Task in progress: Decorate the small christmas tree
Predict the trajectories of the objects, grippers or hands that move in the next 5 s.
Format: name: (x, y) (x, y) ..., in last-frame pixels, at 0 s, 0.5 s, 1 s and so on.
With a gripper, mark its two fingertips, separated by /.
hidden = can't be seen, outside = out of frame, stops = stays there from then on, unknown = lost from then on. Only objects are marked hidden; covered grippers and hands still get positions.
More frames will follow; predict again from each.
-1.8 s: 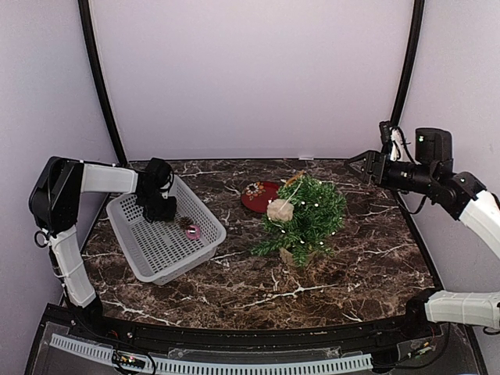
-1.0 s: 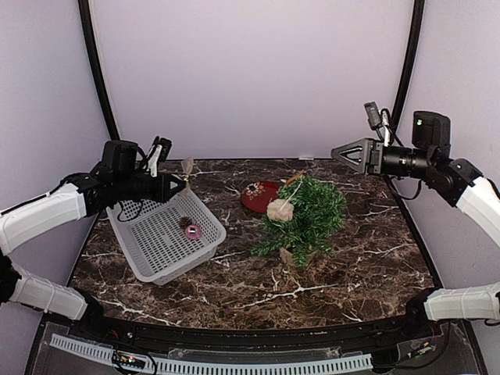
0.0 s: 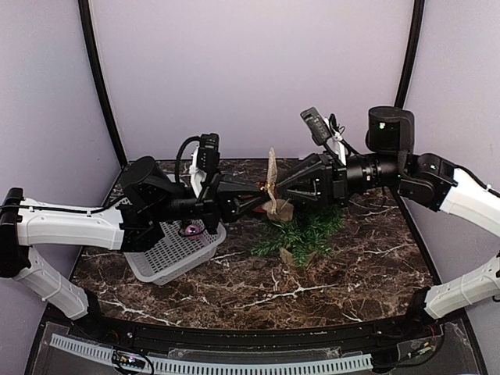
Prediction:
burlap bow: (271, 182) (271, 183) (273, 185) (278, 184) (279, 187) (292, 188) (318, 200) (320, 211) (319, 212) (316, 214) hidden
robot's left gripper: (269, 191)/(269, 192) (273, 193)/(273, 193) (277, 194)/(277, 195) (277, 193)/(276, 194) (279, 199)/(279, 200) (280, 192)/(277, 206) (263, 202)/(265, 215) stops
robot's right gripper: (278, 191)/(277, 183) (277, 193)/(275, 184) (280, 195)/(278, 186) (285, 193)/(282, 183) (281, 195)/(280, 186) (286, 187)/(286, 186) (320, 203)/(321, 203) (319, 214)/(320, 214) (319, 211)/(320, 210) (317, 211)/(318, 210) (315, 217)/(315, 216)

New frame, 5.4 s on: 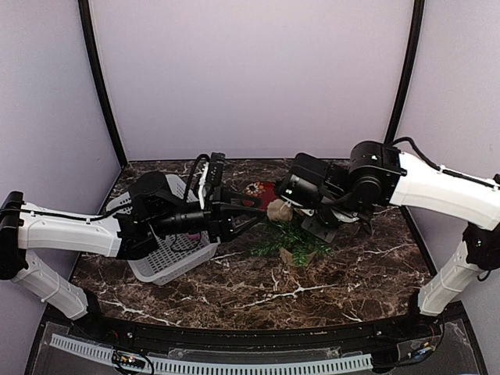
burlap bow: hidden hidden hidden (322, 218) (323, 219) (323, 219) (322, 218) (320, 218) (317, 218) (313, 218) (312, 220)
robot's left gripper: (260, 201)/(264, 214) (260, 201)/(264, 214) (260, 201)/(264, 214) (260, 202)/(264, 215) (261, 221)/(267, 231) stops
robot's right gripper: (315, 219)/(317, 214) (315, 225)/(321, 215) (313, 218)/(325, 200) (305, 220)/(318, 200) (330, 179)/(339, 173) (313, 213)/(321, 205) (312, 219)/(324, 207) (309, 222)/(320, 210) (313, 214)/(314, 213) (305, 214)/(307, 211) (307, 217)/(309, 214)

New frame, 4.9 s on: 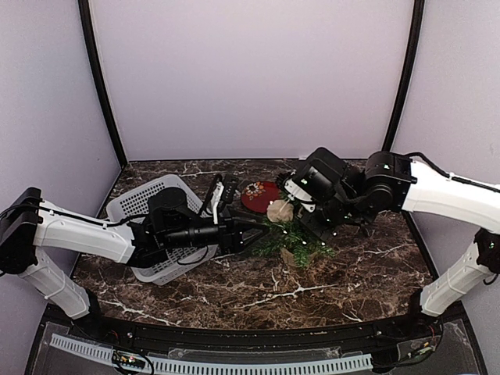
burlap bow: (312, 220) hidden hidden (322, 219) (322, 219) (320, 220) (314, 222) (311, 221) (304, 222) (291, 221) (283, 216)
robot's left gripper: (262, 220)/(268, 230) (262, 220)/(268, 229) (257, 224)/(264, 234) (262, 239)/(269, 245) (268, 229)/(276, 233) (259, 218)/(266, 219) (257, 233)/(264, 237) (267, 217)/(275, 220) (267, 212)/(274, 214) (274, 206)/(281, 208) (280, 200)/(287, 202)
robot's right gripper: (307, 217)/(309, 214) (305, 220)/(312, 211) (299, 219)/(312, 200) (329, 156)/(347, 148) (344, 164)/(358, 167) (335, 177)/(347, 181) (323, 185)/(333, 188) (320, 202)/(328, 205) (321, 210)/(329, 212) (318, 221)/(326, 223) (313, 229)/(320, 232)

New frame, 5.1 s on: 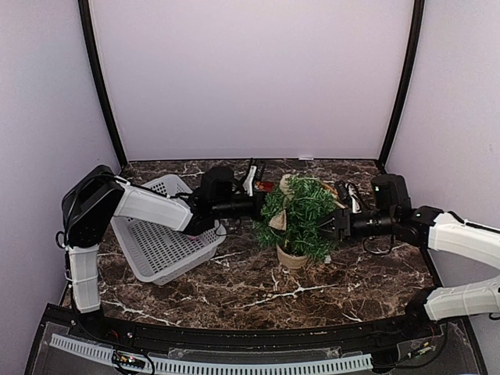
brown pine cone: hidden (185, 223) (185, 223) (185, 223) (185, 223) (186, 225) (187, 227) (186, 211) (192, 191) (227, 184) (251, 232)
robot's left gripper: (279, 200)/(286, 202) (261, 192)/(271, 194) (232, 191)/(246, 194) (170, 210)/(186, 208) (172, 223)/(185, 220) (180, 221)/(193, 217) (179, 223)/(191, 220) (175, 213)/(185, 211) (182, 178)/(190, 176) (225, 171)/(223, 183) (250, 219)/(248, 244)
robot's right gripper: (313, 228)/(320, 231) (319, 223)/(328, 226) (327, 217)/(339, 220) (332, 201)/(345, 200) (330, 192)/(342, 192) (327, 192)/(339, 191) (326, 191)/(338, 190) (325, 184)/(336, 182) (319, 174)/(329, 172) (308, 156)/(311, 152) (295, 172)/(295, 165)

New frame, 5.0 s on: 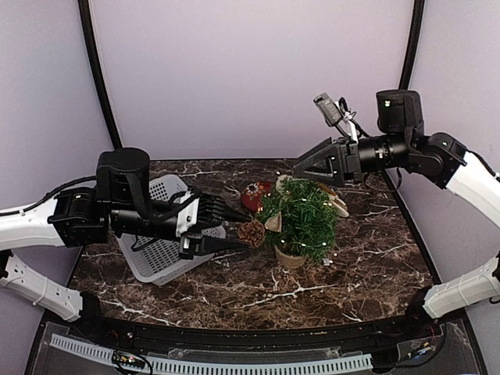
brown pine cone: (252, 233) (258, 235) (256, 233) (256, 234) (256, 235) (257, 233) (254, 218) (233, 156) (234, 159) (228, 154) (224, 149)
robot's left gripper: (250, 219)/(248, 244) (258, 225)/(257, 249) (255, 220)/(253, 248) (252, 220)/(250, 249) (254, 223)/(251, 251) (253, 220)/(251, 247) (252, 210)/(252, 235) (223, 143)/(224, 151) (235, 152)/(226, 150) (225, 144)/(213, 142) (214, 136)/(201, 140)
robot's right gripper: (295, 172)/(295, 165) (273, 219)/(271, 208) (274, 216)/(271, 206) (275, 214)/(269, 203) (266, 216)/(263, 209) (265, 214)/(265, 214) (266, 218)/(264, 203) (305, 161)/(312, 143) (289, 168)/(298, 151) (272, 176)/(280, 160) (252, 162)/(262, 150)

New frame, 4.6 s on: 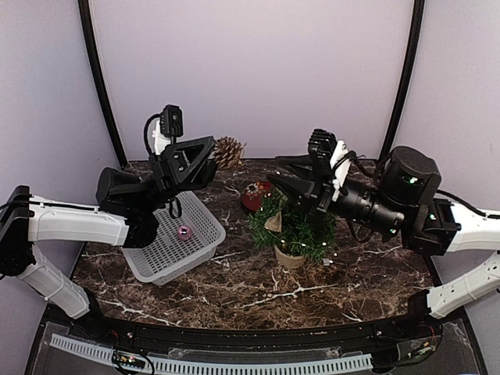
brown pine cone: (227, 153) (223, 149) (221, 146) (224, 149) (225, 151) (226, 152) (229, 157) (231, 168) (237, 199) (241, 237) (240, 243)
robot's left gripper: (225, 143)/(213, 142) (212, 134)/(199, 139) (214, 134)/(203, 138) (216, 136)/(206, 142) (216, 138)/(207, 143) (217, 139)/(208, 145) (216, 141)/(207, 147) (210, 139)/(201, 145) (198, 146)/(198, 161) (228, 214)/(230, 252) (241, 234)/(241, 263)
robot's right gripper: (268, 176)/(276, 161) (252, 160)/(262, 148) (235, 177)/(242, 165) (231, 173)/(236, 162) (229, 173)/(234, 163) (231, 170)/(233, 166) (232, 171)/(233, 170) (237, 179)/(238, 178) (253, 204)/(253, 204) (255, 249)/(255, 248) (254, 248)/(255, 248)

